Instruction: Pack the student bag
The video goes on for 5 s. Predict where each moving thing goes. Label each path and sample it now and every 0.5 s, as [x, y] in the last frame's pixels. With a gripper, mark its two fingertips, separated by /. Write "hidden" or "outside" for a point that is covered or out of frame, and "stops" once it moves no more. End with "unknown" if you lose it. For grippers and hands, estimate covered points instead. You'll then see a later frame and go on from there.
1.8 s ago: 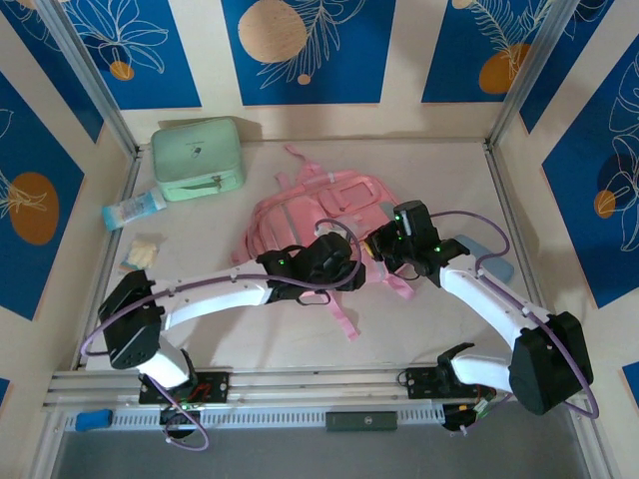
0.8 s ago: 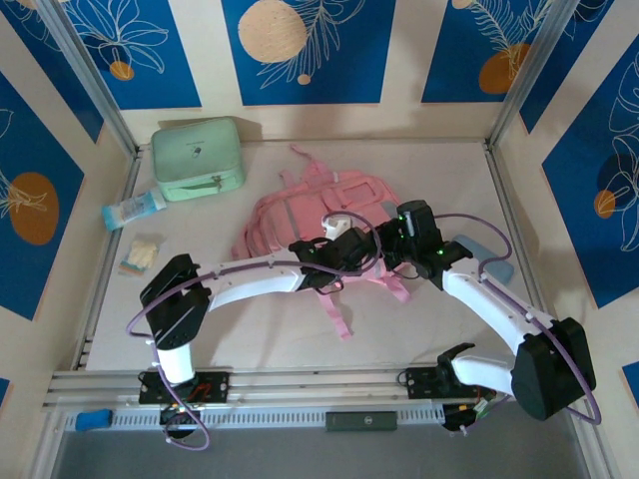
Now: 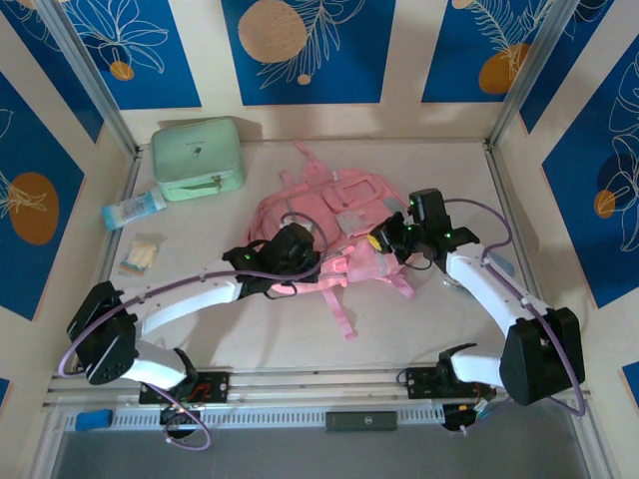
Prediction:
robot's left gripper: [316, 264]/[317, 264] [328, 267]/[343, 267] [322, 263]/[337, 263] [326, 268]/[335, 267] [328, 262]/[331, 262] [319, 270]/[319, 270] [320, 276]/[321, 276] [321, 280]/[322, 280] [318, 282]/[319, 282] [301, 288]/[302, 289] [301, 290]/[302, 290]
robot's right gripper: [371, 237]/[371, 237] [365, 238]/[365, 238] [363, 240]/[363, 240] [362, 240]/[363, 240] [360, 240]/[360, 241] [364, 240]/[364, 240] [367, 216]/[367, 216] [345, 250]/[358, 261] [333, 261]/[336, 263] [357, 256]/[357, 256] [339, 266]/[357, 280]

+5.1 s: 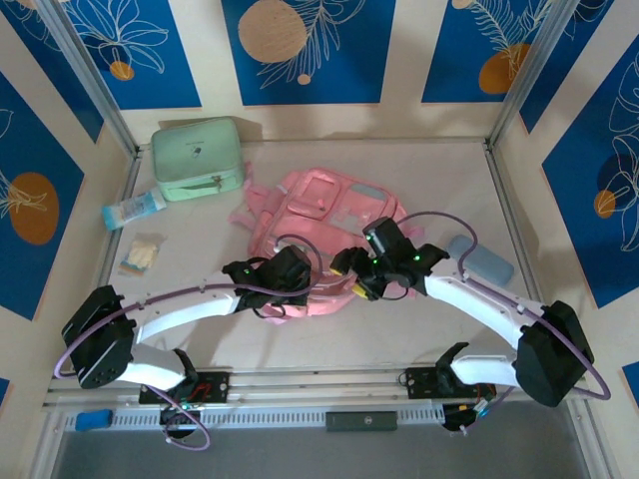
blue pencil case: [480, 259] [480, 259] [480, 259] [480, 259] [480, 259] [480, 259] [480, 259] [480, 260] [480, 261] [480, 261] [462, 252]
robot's left gripper: [301, 290]/[302, 290] [302, 291]/[302, 291] [298, 284]/[299, 284] [289, 291]/[290, 291] [291, 295]/[291, 295] [285, 287]/[286, 287] [270, 275]/[271, 275] [260, 276]/[274, 276] [281, 283]/[304, 283] [302, 270]/[332, 273] [303, 262]/[335, 265]
robot's right gripper: [336, 269]/[355, 285] [326, 262]/[340, 279] [342, 259]/[342, 259] [360, 230]/[368, 240] [329, 265]/[342, 278] [347, 255]/[347, 255] [353, 258]/[353, 258] [361, 242]/[383, 258] [461, 226]/[482, 256] [497, 244]/[513, 276] [458, 243]/[473, 275]

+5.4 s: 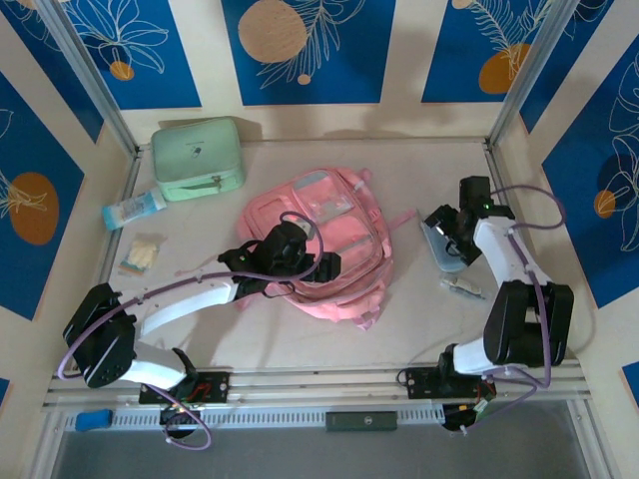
blue pencil case: [444, 243] [438, 244] [424, 249] [421, 246] [421, 241] [421, 238] [420, 238] [419, 240] [397, 245] [365, 244] [346, 246]
robot's left gripper: [304, 261]/[336, 264] [297, 256]/[330, 255] [296, 256]/[329, 254] [294, 256]/[327, 255] [297, 245]/[331, 254] [325, 242]/[349, 270] [334, 241]/[353, 268] [344, 253]/[345, 253] [337, 219]/[338, 220] [339, 213]/[340, 213] [341, 213]/[342, 213]
robot's right gripper: [435, 228]/[461, 253] [436, 228]/[464, 247] [412, 241]/[443, 255] [399, 254]/[432, 264] [409, 255]/[433, 263] [411, 240]/[436, 251] [408, 243]/[432, 255] [407, 244]/[431, 256] [388, 250]/[412, 262] [343, 253]/[366, 265] [345, 244]/[370, 259]

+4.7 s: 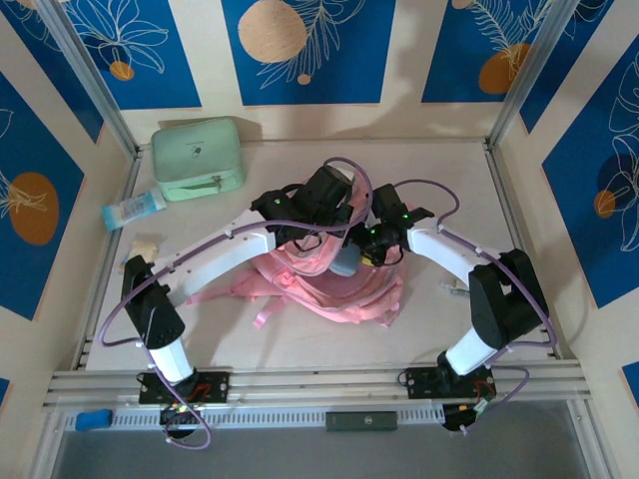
pink backpack: [329, 249] [329, 249] [329, 249] [329, 249] [329, 249] [329, 249] [329, 249] [331, 239] [334, 229] [334, 223] [333, 223]
blue pencil case: [352, 243] [342, 247] [337, 244] [333, 242] hidden hidden hidden hidden hidden hidden hidden
robot's left gripper: [339, 212]/[340, 212] [342, 214]/[343, 214] [342, 214]/[343, 214] [340, 213]/[341, 213] [339, 212]/[340, 212] [325, 235]/[347, 236] [257, 258]/[281, 248] [279, 266]/[299, 257] [289, 254]/[306, 244] [296, 263]/[306, 254] [305, 255]/[310, 249]
robot's right gripper: [335, 245]/[359, 257] [350, 249]/[371, 264] [332, 243]/[345, 252] [343, 254]/[346, 257] [331, 253]/[332, 254] [388, 243]/[396, 248] [342, 282]/[352, 284] [352, 270]/[361, 273] [361, 248]/[373, 251] [353, 268]/[366, 271] [348, 270]/[360, 273]

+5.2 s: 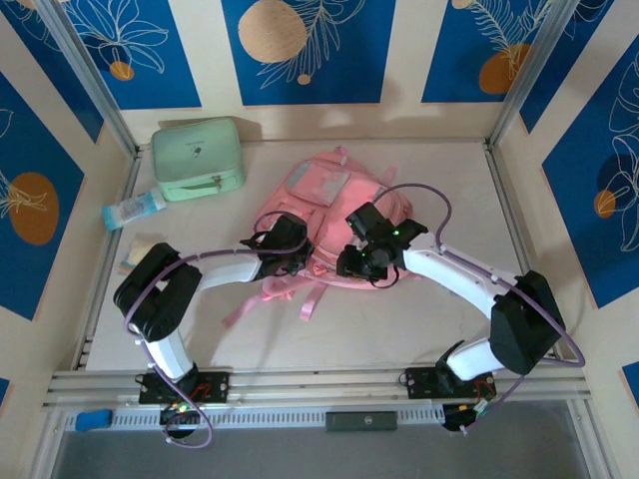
pink backpack: [333, 223] [334, 223] [334, 223] [334, 223] [334, 223] [338, 230] [341, 237] [339, 237] [329, 237] [321, 237] [321, 236]
robot's left gripper: [308, 250]/[309, 250] [310, 245]/[311, 244] [311, 245]/[312, 244] [310, 243]/[310, 242] [299, 238]/[299, 237] [295, 223]/[298, 220] [301, 263]/[311, 251] [315, 266]/[319, 260] [292, 256]/[293, 256] [264, 241]/[271, 233] [291, 273]/[298, 262]
robot's right gripper: [344, 272]/[357, 274] [323, 274]/[336, 278] [324, 266]/[332, 269] [327, 266]/[328, 266] [343, 273]/[344, 273] [349, 279]/[350, 279] [339, 283]/[339, 283] [339, 283]/[339, 283] [349, 279]/[349, 279] [330, 279]/[330, 279] [324, 282]/[324, 282]

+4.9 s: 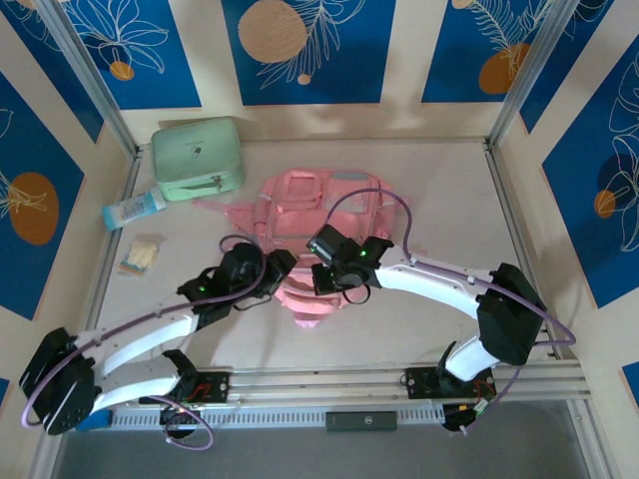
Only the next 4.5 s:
pink backpack: [321, 237] [321, 235] [318, 235] [310, 239] [309, 239] [309, 239] [309, 239] [309, 239] [315, 238] [339, 235]
robot's left gripper: [285, 270]/[293, 259] [304, 268]/[308, 262] [292, 258]/[293, 258] [265, 257]/[266, 257] [264, 258]/[265, 258] [261, 257]/[267, 252] [288, 273]/[295, 270] [298, 268]/[306, 264] [297, 255]/[305, 251] [290, 231]/[303, 227]
robot's right gripper: [324, 282]/[324, 282] [325, 280]/[325, 280] [333, 282]/[334, 282] [354, 273]/[354, 273] [372, 243]/[372, 243] [359, 241]/[372, 241] [339, 241]/[353, 246] [331, 231]/[342, 235] [339, 229]/[339, 229] [341, 239]/[341, 239]

